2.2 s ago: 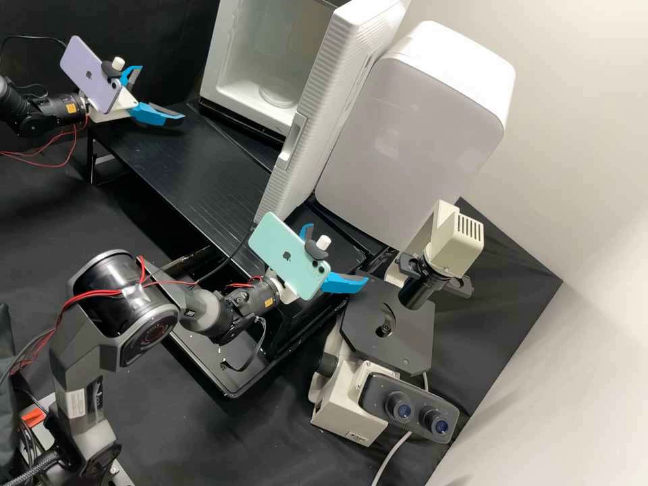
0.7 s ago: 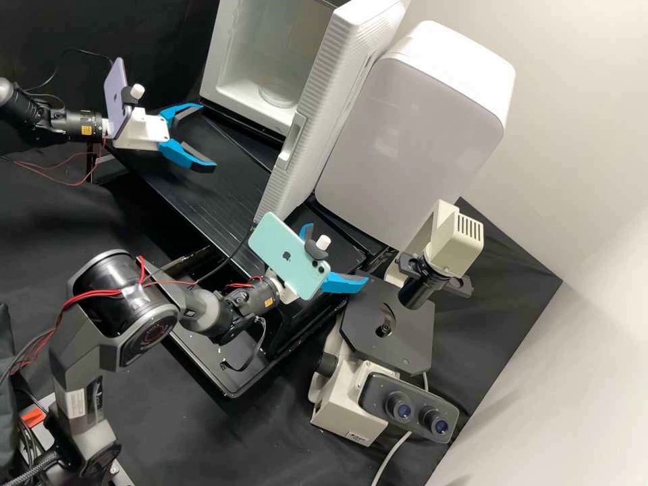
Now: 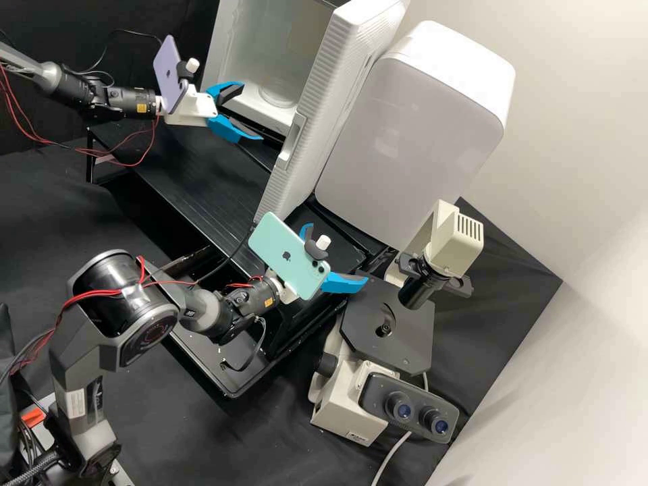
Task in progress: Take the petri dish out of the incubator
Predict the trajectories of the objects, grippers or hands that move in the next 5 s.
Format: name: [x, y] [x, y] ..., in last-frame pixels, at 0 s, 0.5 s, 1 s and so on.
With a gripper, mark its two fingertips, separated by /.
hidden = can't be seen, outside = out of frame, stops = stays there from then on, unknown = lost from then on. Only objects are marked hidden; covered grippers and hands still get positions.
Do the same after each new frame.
robot's left gripper: [254, 140]/[234, 88] [272, 124]/[244, 80] [281, 108]/[246, 70] [284, 110]/[245, 76] [283, 112]/[241, 79] [282, 102]/[237, 76] [276, 108]/[229, 71] [277, 110]/[229, 73] [283, 110]/[234, 74] [292, 117]/[244, 79] [297, 115]/[249, 78]

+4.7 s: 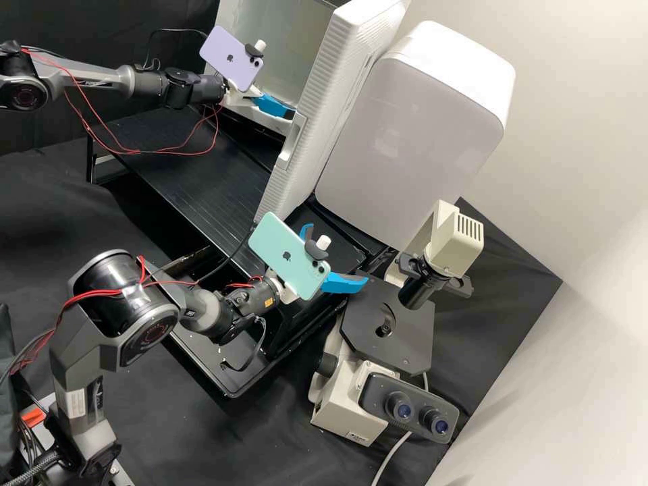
robot's left gripper: [294, 113]/[246, 76] [295, 114]/[246, 78] [295, 115]/[246, 79] [297, 116]/[248, 80] [286, 106]/[265, 90] [286, 105]/[264, 89] stops

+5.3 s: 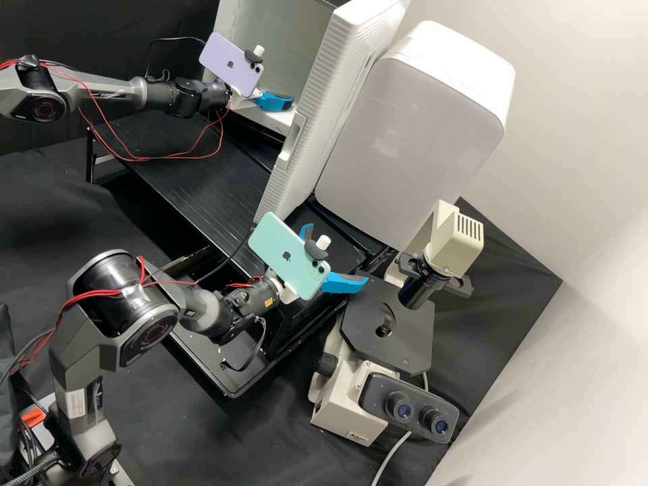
clear petri dish: [277, 89] [277, 88] [273, 88] [265, 90] [262, 95] [261, 99] [247, 110] [224, 127] [197, 146] [185, 163] [185, 169]
robot's left gripper: [280, 103]/[258, 88] [280, 103]/[258, 88] [278, 105]/[256, 89] [269, 105]/[248, 87] [270, 105]/[250, 87] [272, 109]/[252, 91] [263, 118]/[246, 98] [235, 137]/[221, 116] [198, 156]/[186, 133] [182, 177]/[174, 152] [184, 181]/[176, 157]

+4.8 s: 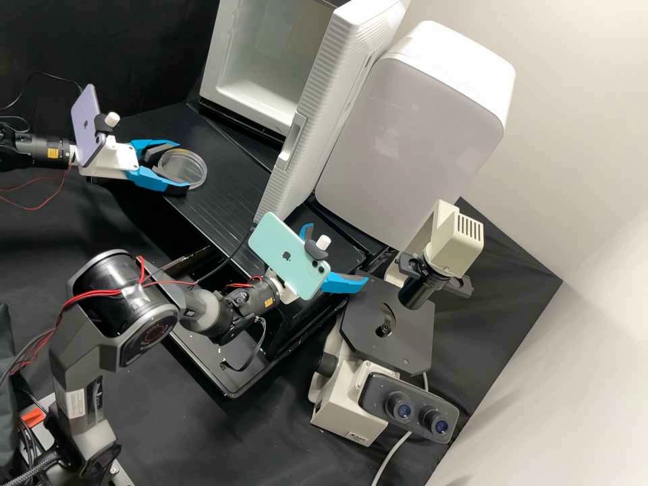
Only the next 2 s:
clear petri dish: [182, 169] [190, 168] [195, 165] stops
robot's left gripper: [181, 180]/[174, 156] [190, 179]/[181, 156] [195, 176]/[185, 153] [196, 189]/[171, 137] [197, 184]/[168, 132]

